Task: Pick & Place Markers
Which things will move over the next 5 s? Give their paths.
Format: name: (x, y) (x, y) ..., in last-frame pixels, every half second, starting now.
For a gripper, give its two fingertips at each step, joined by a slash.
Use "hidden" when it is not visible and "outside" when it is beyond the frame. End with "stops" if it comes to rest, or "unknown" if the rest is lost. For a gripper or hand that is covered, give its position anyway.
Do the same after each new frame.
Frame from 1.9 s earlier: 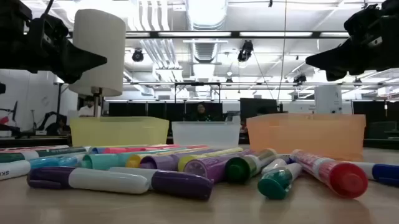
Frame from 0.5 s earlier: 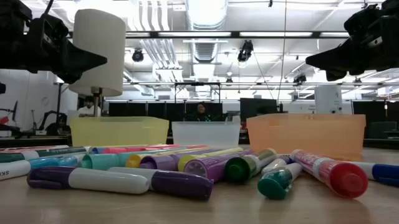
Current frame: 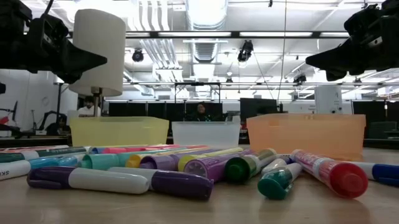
robot's right gripper: (306, 62)/(306, 62) (306, 62)/(306, 62) (306, 62)/(306, 62) (306, 62)/(306, 62) (306, 62)/(306, 62) (306, 62)/(306, 62) (306, 62)/(306, 62) (306, 62)/(306, 62) (306, 62)/(306, 62) (305, 53)/(305, 53) (308, 23)/(308, 23)

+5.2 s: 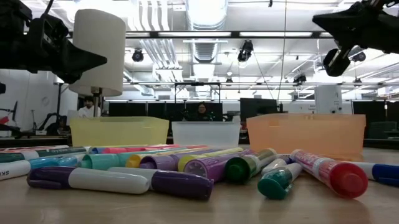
white marker with orange cap: (310, 157) (310, 157) (310, 157) (310, 157) (310, 157) (310, 157) (306, 145) (298, 86) (294, 80) (289, 73) (302, 93)
robot's right gripper: (311, 22)/(311, 22) (285, 49)/(285, 58) (325, 76)/(325, 87) (333, 123)/(330, 126) (337, 164)/(334, 161) (333, 168)/(332, 167) (330, 158)/(330, 157) (318, 85)/(318, 86) (308, 57)/(309, 57) (300, 70)/(300, 70) (319, 97)/(319, 96)

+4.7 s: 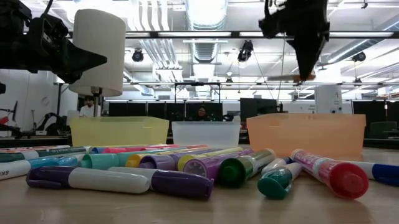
white marker with orange cap: (291, 78) (309, 103) hidden hidden hidden hidden hidden hidden hidden hidden hidden
white marker with blue cap: (370, 172) (370, 172) (370, 172) (370, 172) (370, 172) (370, 172) (370, 172) (370, 172) (370, 172) (374, 171) (372, 153)
robot's right gripper: (306, 81)/(307, 81) (323, 104)/(323, 104) (323, 118)/(322, 118) (317, 120)/(317, 118) (311, 118)/(310, 116) (312, 103)/(314, 105) (294, 39)/(297, 46) (325, 69)/(330, 80) (361, 136)/(368, 144) (391, 181)/(392, 181) (398, 156)/(397, 156)

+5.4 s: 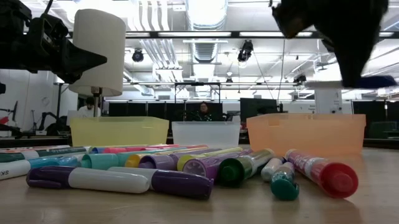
white marker with blue cap: (350, 83) (319, 63) (310, 85) (303, 104) (305, 116) (307, 125) hidden hidden hidden hidden hidden
robot's right gripper: (349, 84)/(349, 84) (317, 67)/(318, 68) (297, 89)/(297, 89) (302, 111)/(303, 111) (307, 126)/(307, 126) (308, 128)/(309, 127) (306, 126)/(308, 124) (280, 90)/(279, 91) (269, 58)/(263, 61) (264, 34)/(248, 44) (277, 94)/(254, 98)

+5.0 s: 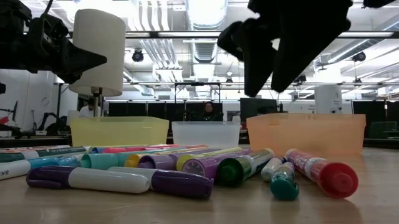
white marker with blue cap: (274, 167) (274, 167) (275, 167) (276, 167) (276, 166) (278, 135) (281, 104) (286, 87) (302, 117) hidden hidden
white marker with green cap: (284, 181) (284, 181) (300, 182) (321, 183) (341, 184) (343, 184) (345, 185) stops
thick red Expo marker: (321, 172) (321, 172) (333, 172) (348, 172) (363, 172) (361, 172) (359, 172) stops
thick green Expo marker: (245, 167) (245, 167) (243, 167) (239, 166) (236, 165) (238, 165) (239, 164) (238, 164) (231, 163) (239, 164) (234, 164)
thick purple marker: (217, 166) (217, 166) (214, 165) (211, 164) (207, 164) (206, 163) (204, 163) (202, 163) stops
yellow marker: (209, 159) (209, 159) (206, 159) (202, 158) (198, 158) (197, 158) (195, 158) (194, 158) stops
lavender marker: (178, 161) (178, 161) (176, 160) (173, 160) (171, 160) (168, 160) (165, 159) (162, 159) stops
golden yellow marker: (163, 158) (163, 158) (161, 158) (159, 158) (156, 157) (152, 157) (147, 157) (143, 157) stops
teal marker: (128, 159) (128, 159) (127, 159) (125, 159) (124, 159) (121, 158) (118, 158) stops
robot's right gripper: (277, 94)/(254, 98) (292, 138)/(270, 137) (293, 153)/(272, 150) (290, 164)/(273, 160) (302, 173)/(290, 171) (289, 119)/(283, 120) (283, 65)/(281, 66) (301, 94)/(300, 94) (315, 122)/(314, 122) (308, 122)/(306, 121) (305, 118)/(301, 117)

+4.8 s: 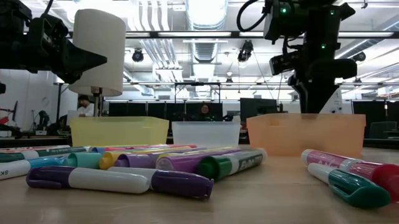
white marker with green cap: (347, 185) (347, 185) (347, 185) (349, 185) (352, 185) (328, 183) (309, 175) (281, 86) (279, 68) (289, 98) (293, 114)
thick red Expo marker: (357, 172) (357, 172) (357, 172) (358, 172) (363, 172) (375, 166) (387, 162) (393, 158) hidden hidden hidden
robot's right gripper: (309, 122)/(305, 121) (272, 77)/(267, 80) (249, 54)/(239, 60) (308, 109)/(283, 111) (348, 165)/(316, 161) (356, 192)/(325, 185) (322, 171)/(318, 171) (273, 68)/(271, 68) (287, 70)/(287, 70) (299, 109)/(299, 109) (301, 119)/(301, 119)

